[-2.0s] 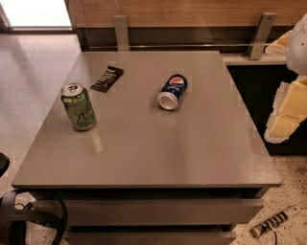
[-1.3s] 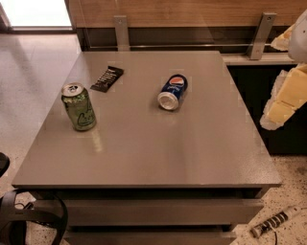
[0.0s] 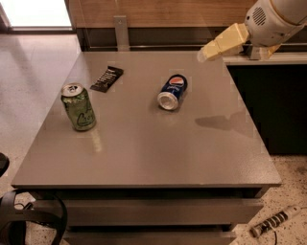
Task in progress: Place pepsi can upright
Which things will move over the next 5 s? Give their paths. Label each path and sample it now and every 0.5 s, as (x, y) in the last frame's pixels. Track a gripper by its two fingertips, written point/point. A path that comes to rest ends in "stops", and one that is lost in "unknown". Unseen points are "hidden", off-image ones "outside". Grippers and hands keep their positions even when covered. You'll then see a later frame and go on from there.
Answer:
robot gripper with yellow fingers: (200, 57)/(263, 59) (195, 56)/(262, 64) (193, 55)/(261, 67) (185, 57)/(254, 73) (175, 60)/(243, 78) (164, 65)/(229, 83) (153, 69)/(216, 89) (149, 76)/(209, 96) (151, 84)/(195, 98) (155, 91)/(183, 98) (155, 91)/(182, 99)

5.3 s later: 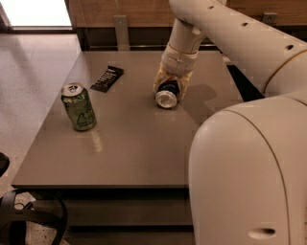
blue Pepsi can: (170, 90) (177, 81) (187, 70) (196, 58) (199, 49) (195, 50) (188, 54) (183, 56) (178, 58) (173, 61) (168, 67)
robot gripper with yellow fingers: (154, 91)/(181, 100) (161, 84)/(188, 92) (171, 73)/(197, 81) (180, 61)/(206, 68) (183, 51)/(207, 57) (179, 54)/(203, 57) (172, 58)/(195, 55) (168, 62)/(190, 56) (164, 65)/(186, 56) (159, 69)/(181, 58) (154, 76)/(176, 64)

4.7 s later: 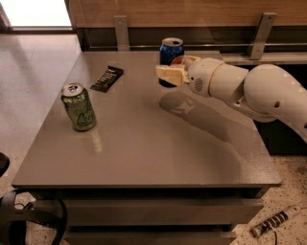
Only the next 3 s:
blue Pepsi can: (171, 63) (166, 70) (159, 79) (156, 86) (155, 90) stops
robot gripper with yellow fingers: (157, 71)/(178, 60) (152, 79)/(174, 66) (146, 88)/(167, 75) (142, 95)/(165, 82) (141, 98)/(163, 85) stops

